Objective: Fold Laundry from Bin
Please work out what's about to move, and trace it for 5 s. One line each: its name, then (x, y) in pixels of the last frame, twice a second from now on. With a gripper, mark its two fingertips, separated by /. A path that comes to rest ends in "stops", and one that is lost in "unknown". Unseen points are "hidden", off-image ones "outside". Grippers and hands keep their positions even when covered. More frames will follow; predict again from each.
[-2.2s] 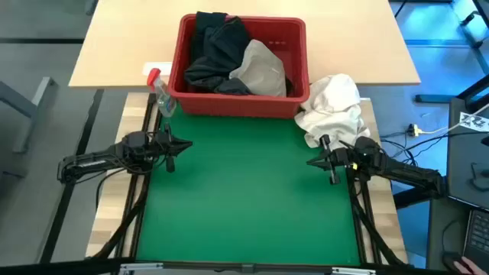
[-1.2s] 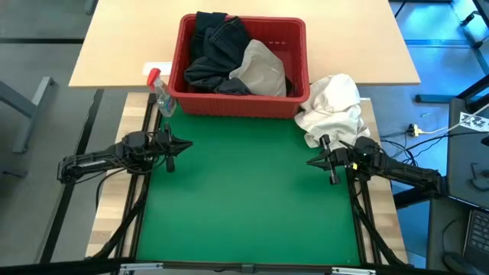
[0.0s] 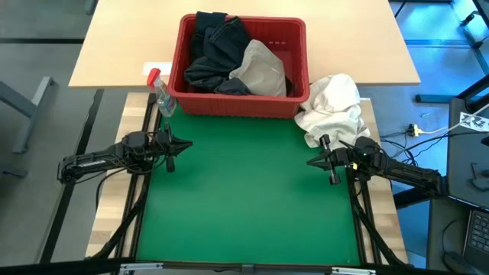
left gripper: (193, 142)/(193, 144) (193, 142)/(193, 144) (193, 142)/(193, 144) (193, 142)/(193, 144) (193, 142)/(193, 144) (193, 142)/(193, 143) (192, 139)/(192, 140) (190, 135)/(190, 137) (188, 130)/(189, 131) (184, 122)/(188, 129) (183, 119)/(187, 126)
right gripper: (306, 162)/(307, 163) (306, 162)/(307, 163) (306, 162)/(307, 163) (306, 162)/(307, 163) (306, 162)/(307, 163) (306, 162)/(307, 163) (306, 162)/(307, 163) (306, 162)/(307, 163) (306, 162)/(307, 163) (306, 162)/(307, 163) (311, 147)/(311, 149)

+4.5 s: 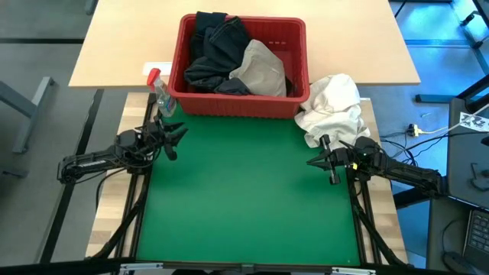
dark gray drawstring shorts: (235, 85) (235, 85) (235, 85) (235, 85) (235, 85) (235, 85) (235, 85) (235, 85) (244, 92) (254, 102) (265, 118)
beige garment: (261, 71) (261, 71) (261, 71) (261, 71) (261, 71) (261, 71) (261, 71) (260, 71) (268, 71) (278, 71) (286, 71)
left gripper: (184, 122)/(188, 129) (183, 119)/(187, 126) (183, 116)/(187, 124) (183, 113)/(186, 120) (181, 111)/(185, 119) (181, 111)/(185, 118) (181, 111)/(185, 118) (181, 110)/(184, 118) (187, 111)/(190, 119) (195, 113)/(197, 121) (203, 116)/(206, 125)
right gripper: (306, 162)/(307, 163) (311, 147)/(311, 149) (316, 133)/(315, 135) (307, 116)/(306, 118) (268, 99)/(267, 108) (229, 86)/(228, 95) (230, 81)/(228, 91) (231, 83)/(230, 88) (248, 88)/(248, 92) (270, 95)/(270, 98) (289, 110)/(289, 113)

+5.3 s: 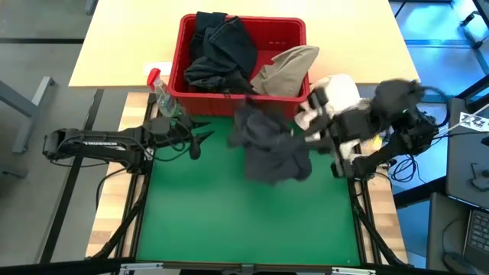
dark gray drawstring shorts: (270, 146) (247, 195) (239, 193) (239, 193) (239, 193) (234, 189) (226, 182) (219, 176) (240, 179) (251, 170) (245, 145)
left gripper: (211, 122)/(214, 131) (207, 126)/(211, 135) (204, 127)/(209, 135) (215, 140)/(216, 149) (221, 149)/(218, 158) (220, 150)/(216, 157) (215, 146)/(213, 151) (211, 143)/(210, 145) (224, 137)/(223, 145) (231, 131)/(230, 141) (231, 126)/(231, 131)
right gripper: (294, 140)/(295, 143) (235, 149)/(235, 152) (245, 138)/(246, 148) (264, 177)/(266, 187) (263, 186)/(265, 196) (256, 183)/(259, 192) (253, 183)/(255, 191) (250, 183)/(252, 189) (259, 153)/(259, 157) (264, 130)/(263, 133) (263, 118)/(262, 120)

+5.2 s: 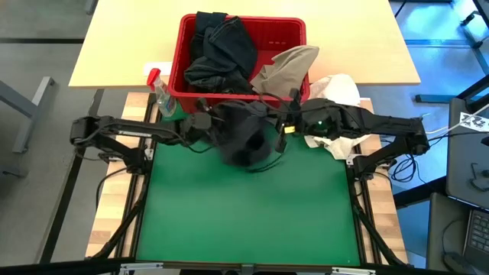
dark gray drawstring shorts: (242, 134) (243, 142) (249, 143) (251, 142) (252, 141) (254, 140) (255, 139) (244, 143) (231, 149) (229, 148) (226, 145)
left gripper: (231, 125)/(231, 128) (234, 133)/(233, 142) (244, 146)/(243, 157) (246, 149)/(245, 160) (246, 150)/(245, 160) (248, 149)/(248, 157) (252, 149)/(251, 152) (228, 148)/(228, 150) (200, 148)/(200, 150) (196, 143)/(196, 146) (190, 134)/(191, 137)
right gripper: (263, 113)/(262, 115) (262, 113)/(261, 115) (260, 108)/(260, 110) (258, 103)/(257, 106) (254, 101)/(254, 103) (251, 99)/(250, 102) (248, 99)/(248, 101) (252, 117)/(252, 120) (258, 142)/(259, 144) (267, 144)/(268, 147) (274, 143)/(275, 149)

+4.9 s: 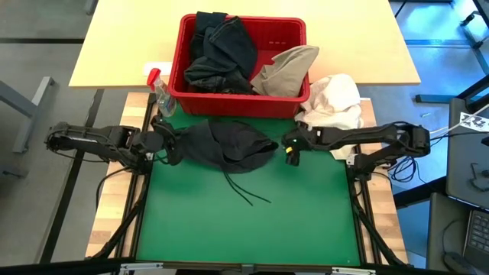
dark gray drawstring shorts: (226, 145) (224, 146) (222, 144) (223, 138) (225, 130) (228, 122) (232, 135) (233, 139) (228, 118) (227, 128) (235, 172)
left gripper: (190, 134)/(191, 137) (190, 134)/(191, 137) (188, 132)/(189, 134) (179, 122)/(180, 124) (168, 109)/(168, 112) (156, 96)/(157, 99) (159, 104)/(160, 108) (166, 108)/(166, 112) (179, 97)/(180, 100) (175, 101)/(175, 104) (168, 152)/(167, 155)
right gripper: (277, 142)/(277, 149) (267, 146)/(268, 148) (267, 143)/(267, 145) (280, 133)/(280, 135) (298, 120)/(298, 123) (315, 108)/(315, 111) (321, 126)/(322, 129) (319, 135)/(320, 138) (296, 111)/(296, 114) (298, 117)/(298, 120) (321, 165)/(322, 168)

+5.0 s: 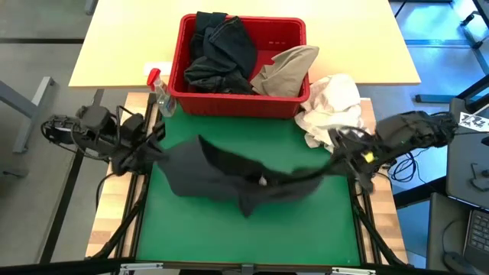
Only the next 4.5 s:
dark gray drawstring shorts: (236, 175) (230, 188) (228, 163) (228, 160) (228, 158) (228, 159) (230, 162) (239, 176) (248, 192) (250, 192)
left gripper: (167, 156)/(167, 159) (183, 128)/(184, 131) (187, 130)/(188, 132) (191, 126)/(192, 128) (195, 120)/(195, 125) (196, 138)/(195, 147) (190, 174)/(186, 180) (181, 197)/(179, 199) (189, 192)/(186, 196) (206, 164)/(202, 173)
right gripper: (322, 168)/(323, 171) (300, 156)/(300, 158) (291, 149)/(291, 151) (285, 139)/(285, 141) (281, 125)/(281, 129) (279, 136)/(279, 145) (280, 174)/(282, 180) (292, 197)/(294, 200) (292, 195)/(295, 200) (275, 172)/(278, 180)

